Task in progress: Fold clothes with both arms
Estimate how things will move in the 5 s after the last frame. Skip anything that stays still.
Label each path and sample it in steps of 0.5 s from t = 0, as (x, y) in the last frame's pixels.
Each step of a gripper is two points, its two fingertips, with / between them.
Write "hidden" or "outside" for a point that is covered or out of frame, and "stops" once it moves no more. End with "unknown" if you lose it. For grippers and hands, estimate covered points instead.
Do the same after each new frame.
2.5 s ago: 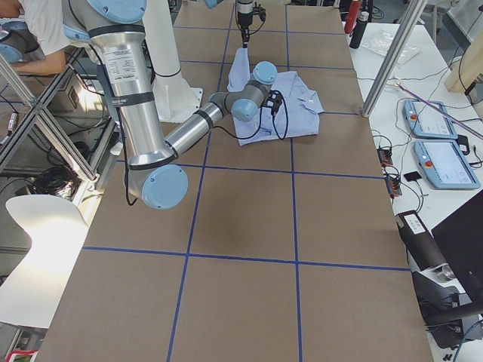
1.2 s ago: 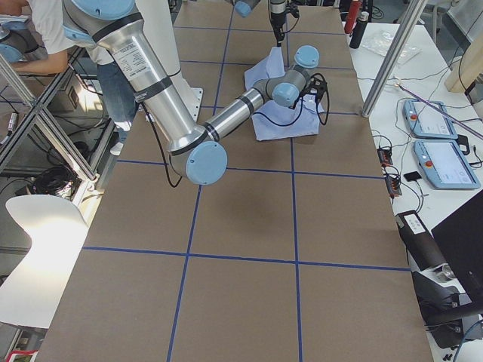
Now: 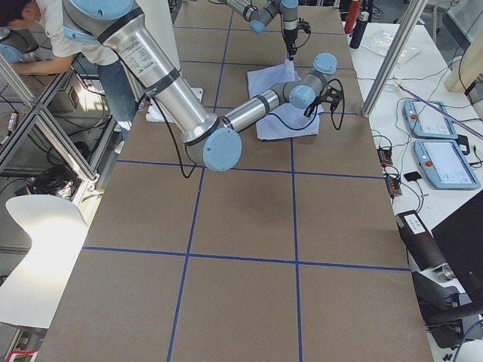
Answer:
light blue shirt: (284, 102) (284, 102) (284, 102) (284, 102) (284, 103) (284, 103) (285, 104) (285, 104) (285, 104) (271, 112) (254, 122)
robot's left gripper: (291, 60)/(291, 60) (291, 61)/(291, 62) (292, 61)/(292, 62) (292, 61)/(292, 61) (293, 58)/(295, 61) (291, 54)/(296, 61) (292, 52)/(297, 59) (292, 51)/(297, 57) (293, 49)/(298, 56) (294, 48)/(299, 54) (294, 46)/(300, 52)
robot's right gripper: (308, 116)/(308, 116) (308, 117)/(308, 117) (308, 117)/(308, 117) (309, 116)/(309, 116) (315, 115)/(312, 122) (316, 112)/(310, 127) (288, 121)/(282, 136) (268, 128)/(263, 143) (265, 133)/(263, 139) (257, 133)/(257, 133) (218, 128)/(218, 128)

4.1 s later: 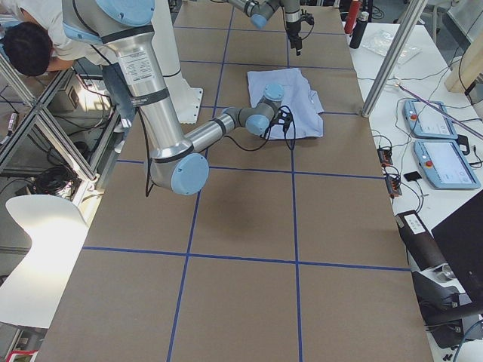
light blue shirt: (285, 104) (268, 114) (251, 125) (242, 129) (235, 132) (231, 134) (231, 134) (231, 134) (231, 134) (240, 130) (257, 123)
robot's left gripper: (293, 49)/(298, 56) (294, 47)/(299, 54) (294, 46)/(299, 52) (293, 46)/(298, 52) (272, 54)/(275, 59) (246, 78)/(249, 83) (241, 87)/(244, 92) (239, 87)/(242, 93) (237, 89)/(240, 93) (239, 85)/(239, 86) (280, 84)/(280, 84)
robot's right gripper: (264, 134)/(263, 137) (251, 132)/(251, 132) (209, 125)/(209, 125) (192, 116)/(190, 122) (228, 97)/(224, 114) (251, 89)/(247, 108) (255, 90)/(251, 109) stops

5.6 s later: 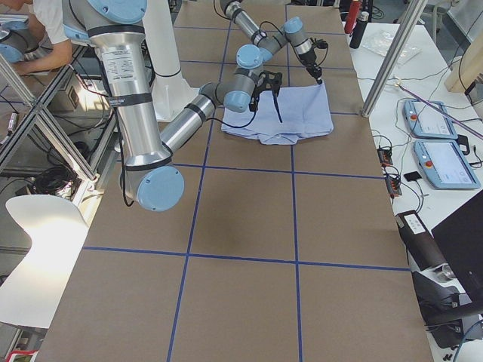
robot's left gripper: (320, 84)/(320, 84) (324, 82)/(326, 83) (319, 72)/(322, 74) (308, 63)/(311, 65) (304, 57)/(307, 59) stops
robot's right gripper: (260, 90)/(256, 109) (261, 93)/(257, 112) (268, 95)/(266, 113) (273, 102)/(272, 119) (272, 114)/(273, 130) (264, 118)/(264, 134) (261, 122)/(259, 136) (262, 121)/(261, 132) (260, 124)/(259, 134) (258, 127)/(258, 132) (262, 126)/(262, 127)

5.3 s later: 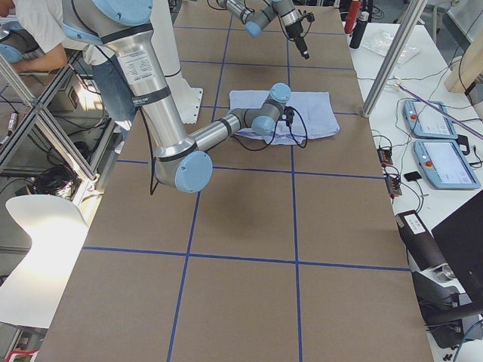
robot's left gripper: (304, 57)/(307, 59) (304, 57)/(307, 60) (282, 70)/(286, 72) (251, 85)/(255, 88) (236, 90)/(241, 94) (230, 93)/(234, 97) stops
robot's right gripper: (262, 129)/(262, 129) (262, 125)/(262, 134) (272, 114)/(271, 131) (271, 108)/(269, 126) (269, 104)/(267, 122) (269, 103)/(267, 121) (269, 104)/(266, 122) (261, 105)/(256, 122) (245, 115)/(236, 129) (234, 117)/(224, 128) (236, 119)/(226, 129)

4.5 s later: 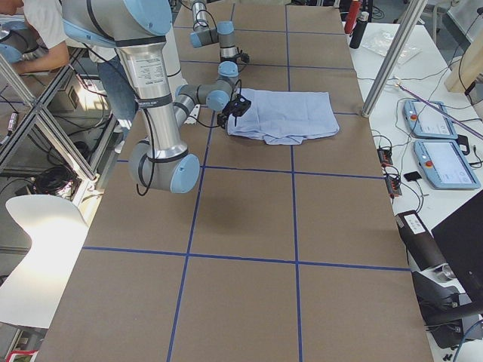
robot's right gripper: (234, 117)/(224, 128) (237, 119)/(227, 129) (239, 123)/(229, 133) (235, 125)/(224, 134) stops

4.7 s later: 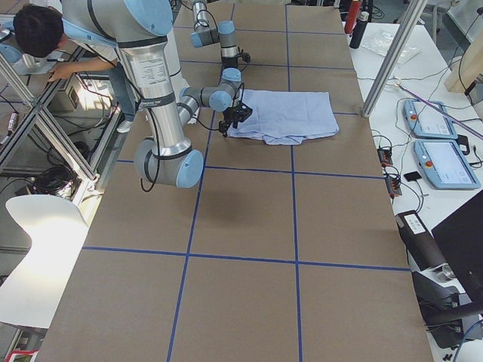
light blue shirt: (283, 116) (282, 117) (280, 116) (278, 114) (276, 112) (261, 110) (250, 107) (257, 106) (263, 104) (269, 106) (272, 108)
robot's left gripper: (234, 93)/(235, 93) (234, 93)/(235, 93) (234, 93)/(235, 93) (234, 92)/(234, 93) (229, 83)/(229, 83) (220, 73)/(220, 73) (217, 67)/(217, 67) (233, 71)/(233, 71) (262, 66)/(262, 67) (277, 78)/(277, 78) (282, 79)/(282, 80)
robot's right gripper: (234, 129)/(225, 137) (234, 129)/(226, 136) (232, 132)/(230, 133) (232, 128)/(231, 128) (229, 123)/(228, 124) (211, 109)/(210, 110) (205, 100)/(204, 100) (235, 96)/(234, 97) (265, 98)/(264, 98) (283, 102)/(283, 103) (290, 108)/(289, 109)

